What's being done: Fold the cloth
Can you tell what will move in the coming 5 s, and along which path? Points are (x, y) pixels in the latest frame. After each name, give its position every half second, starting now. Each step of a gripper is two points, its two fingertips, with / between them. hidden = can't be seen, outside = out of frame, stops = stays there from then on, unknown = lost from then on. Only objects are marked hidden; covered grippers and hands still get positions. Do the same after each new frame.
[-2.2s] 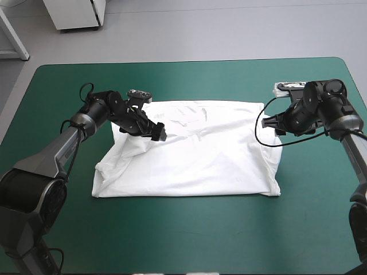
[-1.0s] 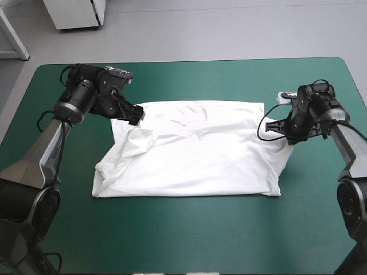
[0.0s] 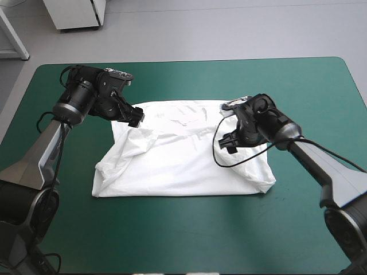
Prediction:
white cloth shirt: (186, 150) (186, 150) (187, 150) (188, 149) (188, 147) (187, 141) (185, 122) (187, 116) stops
left gripper: (120, 119)/(134, 125) (94, 172)/(108, 178) (102, 183)/(111, 186) (110, 193)/(114, 194) (112, 188)/(116, 188) (112, 170)/(115, 170) (114, 123)/(118, 123) (122, 108)/(126, 108) (123, 94)/(128, 94) (146, 97)/(150, 97) (171, 114)/(174, 114)
right gripper: (231, 152)/(250, 148) (257, 186)/(276, 182) (254, 189)/(273, 186) (250, 190)/(269, 189) (253, 188)/(265, 188) (256, 177)/(259, 177) (250, 126)/(253, 126) (246, 107)/(250, 107) (240, 99)/(253, 99) (253, 101)/(265, 97) (256, 106)/(267, 103)

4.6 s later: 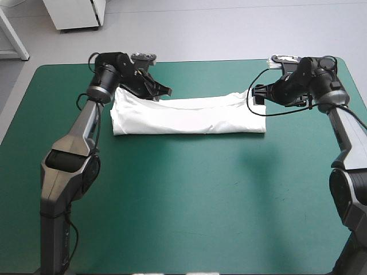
white cloth shirt: (187, 115) (187, 115) (186, 115) (184, 112) (180, 108) (177, 107) (175, 107) (168, 107) (162, 112) (161, 113) (170, 115)
left gripper: (154, 100)/(157, 100) (176, 118)/(179, 119) (177, 119)/(180, 119) (178, 119)/(181, 119) (182, 119)/(185, 119) (183, 114)/(187, 114) (161, 104)/(164, 104) (104, 140)/(108, 140) (84, 167)/(87, 168) (86, 170)/(90, 171) (90, 168)/(93, 169)
right gripper: (258, 103)/(268, 98) (255, 107)/(266, 105) (247, 114)/(253, 111) (241, 103)/(244, 100) (230, 79)/(233, 76) (212, 70)/(215, 67) (206, 74)/(209, 71) (176, 83)/(178, 81) (159, 90)/(166, 90) (170, 108)/(181, 108) (194, 122)/(204, 122)

